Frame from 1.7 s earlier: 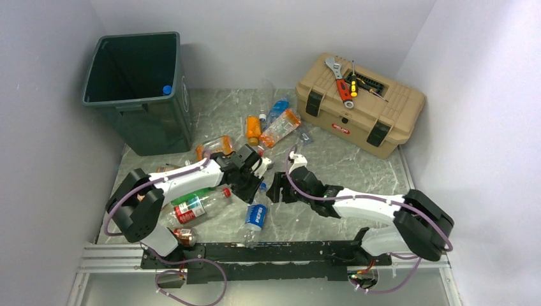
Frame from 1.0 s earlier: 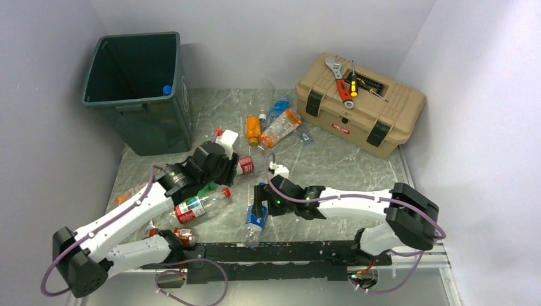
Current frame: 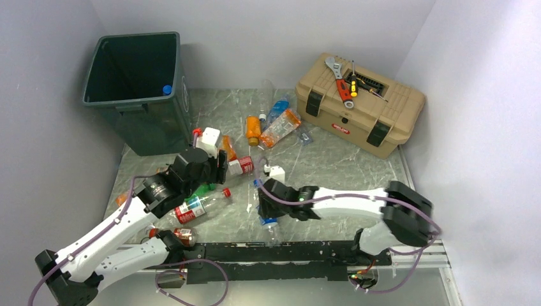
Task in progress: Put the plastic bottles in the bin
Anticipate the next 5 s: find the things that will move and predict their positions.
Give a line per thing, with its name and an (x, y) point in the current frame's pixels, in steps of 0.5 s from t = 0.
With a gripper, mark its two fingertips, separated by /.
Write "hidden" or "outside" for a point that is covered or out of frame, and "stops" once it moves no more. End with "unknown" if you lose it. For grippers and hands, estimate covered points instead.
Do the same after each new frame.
clear Pepsi bottle with blue label and cap: (267, 212) (270, 206) (270, 196) (269, 193) (269, 191) (264, 186) (207, 97) (164, 45) (152, 67) (144, 88) hidden
robot's left gripper: (210, 160)/(227, 165) (216, 148)/(237, 161) (254, 153)/(264, 171) (267, 158)/(272, 169) (269, 160)/(273, 171) (270, 159)/(273, 165) (189, 63)/(201, 68) (134, 2)/(147, 3) (99, 45)/(109, 41) (130, 80)/(147, 71) (138, 40)/(169, 34)
robot's right gripper: (260, 211)/(270, 208) (267, 209)/(275, 199) (263, 197)/(272, 187) (261, 195)/(269, 185) (261, 195)/(269, 185) (254, 198)/(274, 178) (273, 189)/(292, 169) (275, 197)/(295, 180) (275, 199)/(295, 182) (276, 197)/(297, 181) (277, 190)/(300, 176)

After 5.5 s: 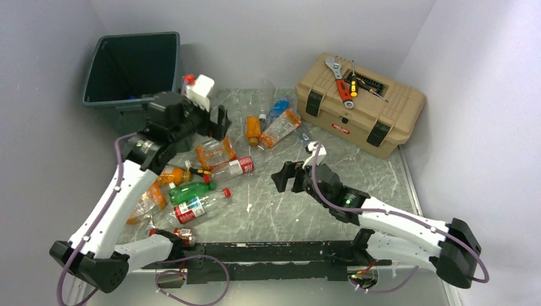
large red-capped bottle with red, white and teal label: (200, 206) (200, 206) (200, 206) (200, 207) (206, 206) (245, 195) (269, 204) (259, 213) (251, 209) (250, 202) (256, 175)
robot's left gripper: (206, 109)/(230, 121) (190, 147)/(215, 155) (182, 145)/(209, 150) (182, 145)/(208, 150) (181, 145)/(207, 149) (201, 145)/(224, 155) (256, 173)/(263, 193) (265, 178)/(270, 199) (266, 184)/(269, 203) (269, 190)/(271, 198) (266, 160)/(270, 169)
robot's right gripper: (272, 175)/(294, 171) (244, 189)/(258, 192) (221, 186)/(231, 192) (219, 191)/(227, 196) (228, 194)/(232, 197) (270, 178)/(276, 177) (286, 184)/(293, 180) (274, 187)/(280, 183) (267, 181)/(273, 177) (266, 179)/(277, 171) (284, 192)/(298, 175)

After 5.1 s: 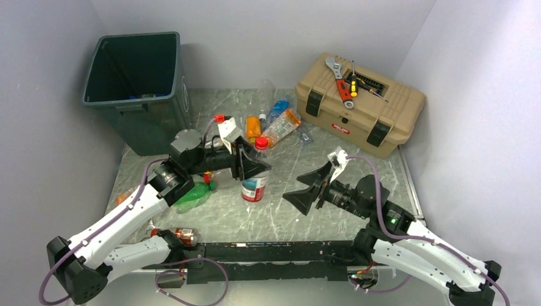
large red-capped bottle with red, white and teal label: (256, 172) (260, 166) (265, 159) (268, 157) (268, 157) (267, 156) (267, 158) (222, 97) (163, 53) (168, 64) hidden
robot's left gripper: (267, 156)/(271, 165) (276, 143)/(280, 150) (275, 137)/(281, 151) (265, 116)/(273, 128) (266, 117)/(278, 131) (266, 126)/(274, 132) (269, 128)/(274, 133) (192, 35)/(205, 40) (142, 13)/(155, 13) (144, 22)/(173, 20) outside/(216, 5)
robot's right gripper: (283, 193)/(296, 177) (262, 197)/(274, 178) (258, 186)/(267, 175) (259, 185)/(268, 174) (260, 187)/(270, 176) (260, 186)/(270, 174) (258, 188)/(273, 172) (279, 182)/(297, 167) (283, 190)/(302, 179) (289, 193)/(307, 183) (291, 186)/(312, 179)

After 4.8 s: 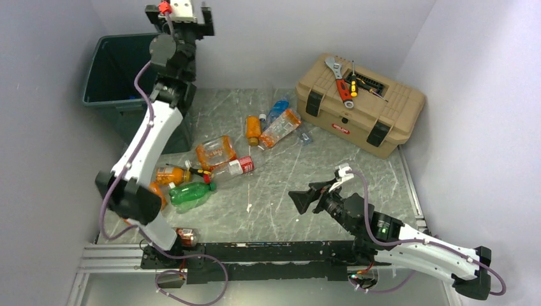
slim clear bottle with red label and cap: (232, 169) (232, 169) (232, 169) (232, 169) (232, 169) (232, 171) (232, 183) (260, 176) (274, 182) (279, 187) (280, 188)
robot's left gripper: (167, 0)/(202, 2) (205, 71)/(235, 83) (209, 147)/(232, 160) (186, 145)/(213, 152) (182, 144)/(210, 150) (181, 145)/(209, 150) (183, 145)/(210, 150) (183, 145)/(210, 150) (184, 145)/(211, 150) stops
robot's right gripper: (290, 191)/(309, 183) (290, 169)/(313, 166) (258, 166)/(280, 161) (239, 175)/(253, 157) (236, 175)/(244, 154) (240, 171)/(245, 159) (247, 187)/(250, 177) (271, 186)/(280, 182) (277, 191)/(288, 193) (271, 198)/(294, 196) (279, 210)/(298, 204)

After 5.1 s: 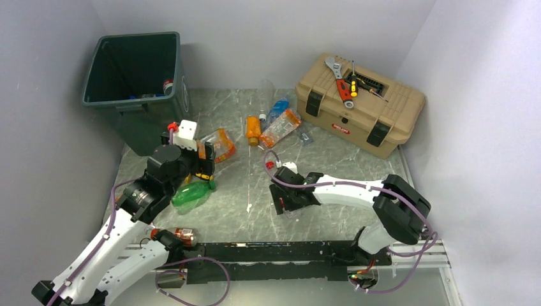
slim clear bottle with red label and cap: (280, 188) (267, 180) (268, 175) (268, 170) (265, 168) (258, 165) (187, 82) hidden hidden hidden hidden
robot's left gripper: (188, 146)/(214, 152) (198, 144)/(223, 151) (242, 127)/(255, 140) (258, 130)/(265, 143) (264, 138)/(269, 149) (263, 141)/(266, 146) (161, 39)/(175, 43) (111, 35)/(122, 34) (87, 78)/(96, 73) (91, 80)/(114, 66) (128, 28)/(160, 23)
robot's right gripper: (279, 210)/(298, 204) (271, 204)/(282, 196) (267, 193)/(276, 182) (262, 192)/(271, 181) (260, 191)/(270, 180) (254, 194)/(271, 175) (280, 178)/(298, 159) (284, 190)/(302, 172) (283, 194)/(300, 175) (282, 193)/(299, 175) (278, 189)/(298, 173)

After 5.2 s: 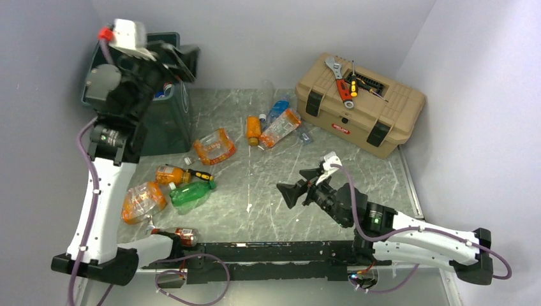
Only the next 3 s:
long crushed bottle with orange label: (280, 128) (280, 128) (280, 128) (280, 128) (281, 129) (283, 136) (265, 150)
robot's left gripper: (166, 43)/(197, 47) (226, 142)/(245, 154) stops
robot's right gripper: (277, 183)/(299, 171) (283, 159)/(305, 162) (276, 145)/(293, 155) (269, 137)/(281, 148) (270, 136)/(274, 141) (276, 142)/(280, 145) (262, 172)/(268, 170)

